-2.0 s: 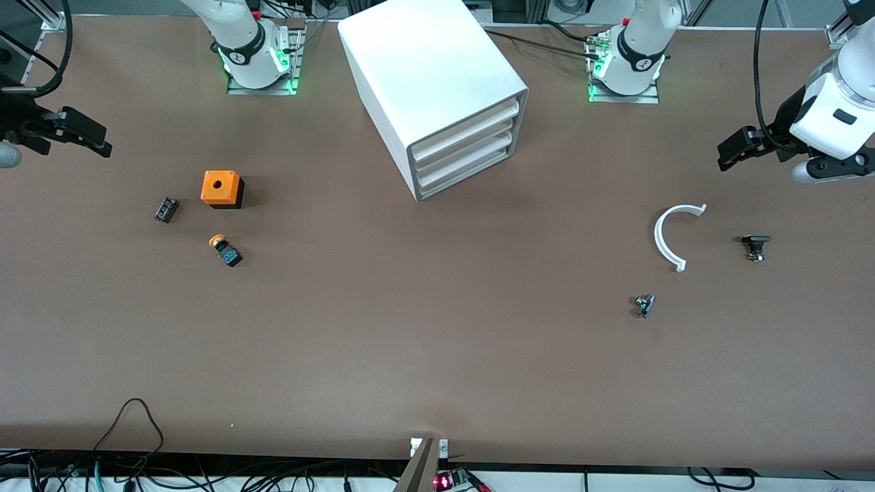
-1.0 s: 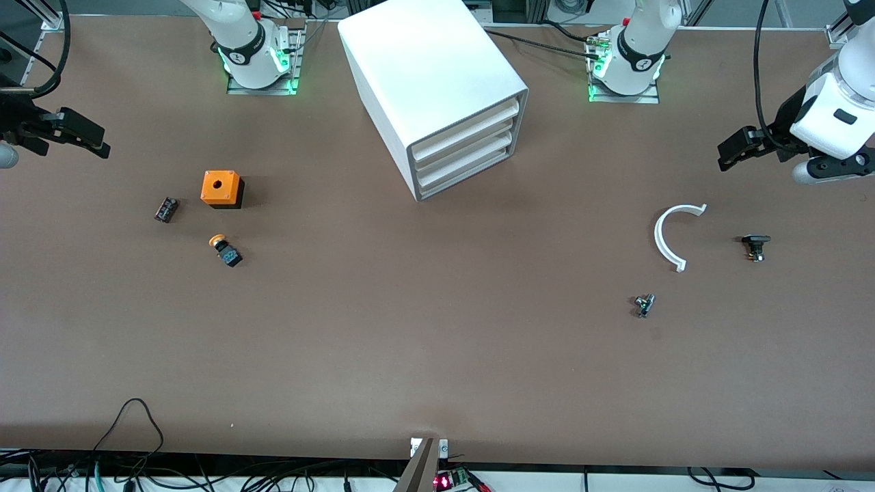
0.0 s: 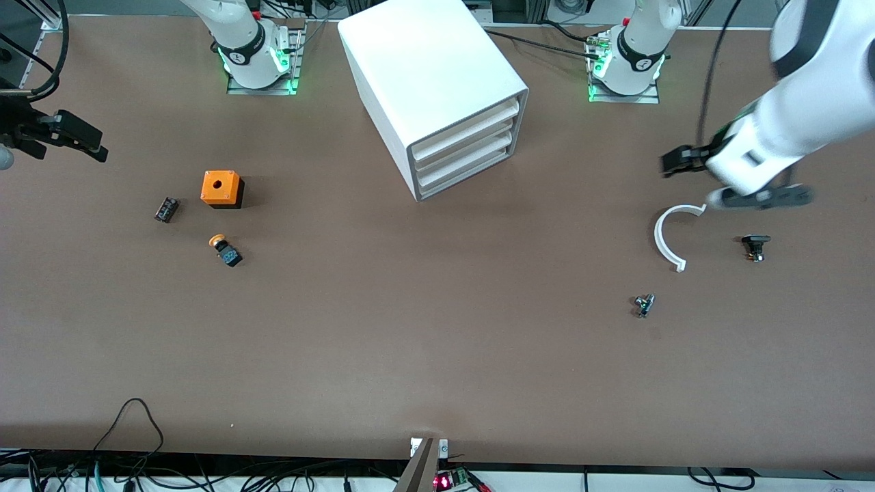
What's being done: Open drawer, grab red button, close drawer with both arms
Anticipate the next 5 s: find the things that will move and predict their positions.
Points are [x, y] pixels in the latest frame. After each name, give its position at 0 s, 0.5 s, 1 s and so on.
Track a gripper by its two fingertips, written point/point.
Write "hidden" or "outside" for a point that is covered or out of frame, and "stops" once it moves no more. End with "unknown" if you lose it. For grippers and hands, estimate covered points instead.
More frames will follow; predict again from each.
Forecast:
white drawer: [450, 115] [450, 115] [450, 115] [450, 115] [450, 115] [467, 140] [486, 168] stops
red push button: hidden hidden hidden hidden hidden [473, 159] [483, 174] [481, 179] hidden hidden [481, 179]
robot's left gripper: [664, 172]/[713, 171] [569, 181]/[601, 185] [504, 164]/[527, 169] [472, 137]/[496, 145] [468, 136]/[482, 143] [492, 165]/[499, 167] [520, 195]/[529, 198] [582, 232]/[609, 243] [716, 220]/[755, 233] [768, 187]/[825, 190] [756, 162]/[812, 161]
robot's right gripper: [46, 154]/[103, 157] [48, 156]/[105, 159] [77, 171]/[132, 171] [146, 206]/[196, 201] [177, 214]/[226, 204] [261, 216]/[308, 198] [335, 212]/[375, 186] [430, 218]/[452, 177] [467, 214]/[463, 173] [480, 207]/[468, 171] [481, 200]/[468, 165]

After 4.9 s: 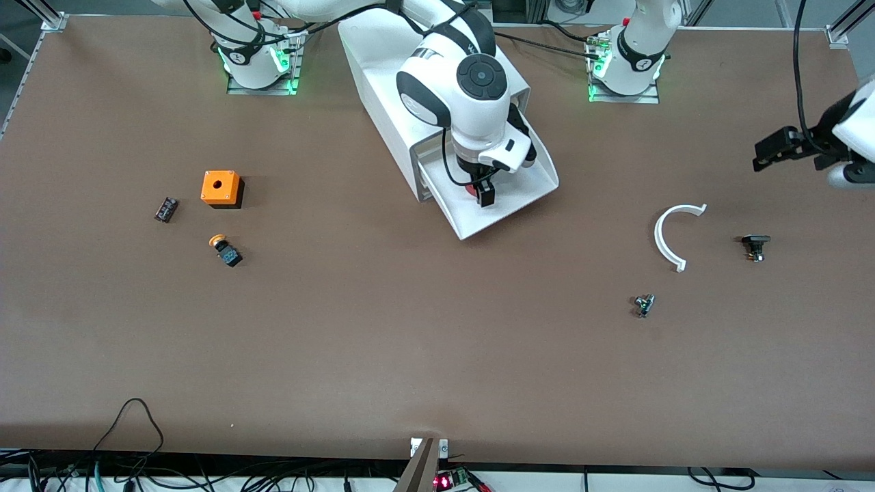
white drawer: [485, 171] [485, 171] [485, 171] [485, 171] [485, 171] [485, 171] [485, 171] [485, 171] [479, 160] [463, 135] [450, 115]
red push button: [481, 179] [481, 179] [481, 179] [480, 179] [473, 175] [479, 173] [453, 198] [411, 216] [387, 224] hidden hidden
robot's left gripper: [757, 167]/[814, 166] [752, 157]/[807, 155] [754, 156]/[808, 153] [754, 157]/[808, 155] [751, 161]/[805, 160] [730, 183]/[781, 180] [627, 237]/[668, 228] [559, 235]/[593, 222] [530, 216]/[561, 202] [496, 185]/[530, 177] [476, 157]/[511, 153]
robot's right gripper: [480, 202]/[467, 167] [490, 188]/[476, 154] [491, 188]/[476, 154] [491, 182]/[480, 161] [495, 178]/[489, 167] [502, 179]/[497, 168] [485, 202]/[482, 188] [434, 240]/[439, 227] [366, 259]/[378, 249] [317, 252]/[332, 245] [296, 262]/[310, 258]

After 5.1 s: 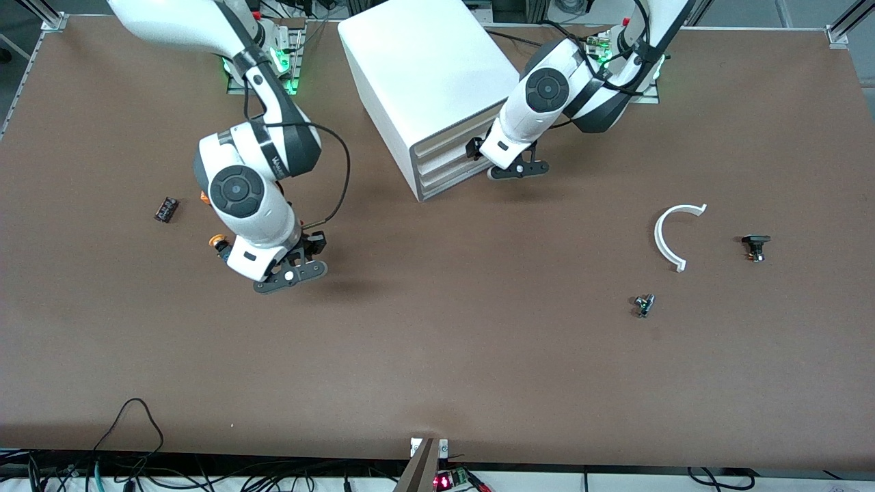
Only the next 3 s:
robot's left gripper: [476, 157]/[511, 153] [504, 194]/[538, 184] [630, 222]/[670, 215] [727, 174]/[779, 169] [748, 159]/[808, 152] [732, 170]/[787, 166] [732, 169]/[787, 165]
robot's right gripper: [292, 263]/[307, 259] [283, 264]/[296, 260] [277, 259]/[291, 256] [256, 252]/[295, 250] [220, 233]/[267, 238] [123, 209]/[176, 220] [43, 197]/[100, 207]

